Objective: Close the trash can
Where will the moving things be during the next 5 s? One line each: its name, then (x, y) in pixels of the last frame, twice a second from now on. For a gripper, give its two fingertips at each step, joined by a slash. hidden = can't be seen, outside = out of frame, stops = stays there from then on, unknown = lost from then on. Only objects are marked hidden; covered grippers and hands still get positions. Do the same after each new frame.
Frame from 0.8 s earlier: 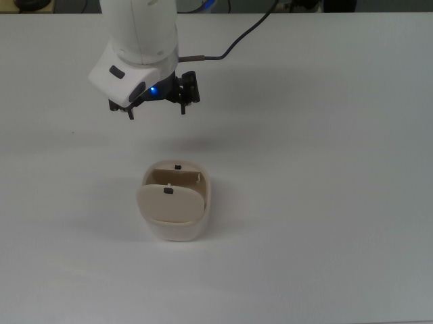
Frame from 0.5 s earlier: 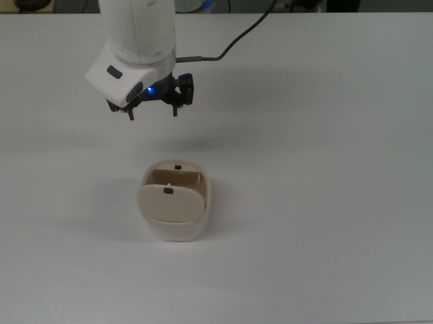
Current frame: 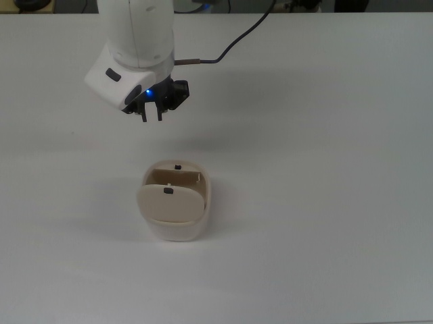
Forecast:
beige trash can lid: (171, 203) (171, 203) (171, 203) (171, 203) (173, 198) (174, 193) stops
gripper: (146, 119)/(160, 118) (153, 119)/(153, 119) (155, 156)/(156, 156) (167, 193)/(168, 193) (173, 203)/(173, 203) (176, 183)/(177, 183) (176, 182)/(176, 182) (164, 167)/(164, 167) (144, 128)/(169, 129) (139, 127)/(186, 128) (144, 128)/(191, 127)

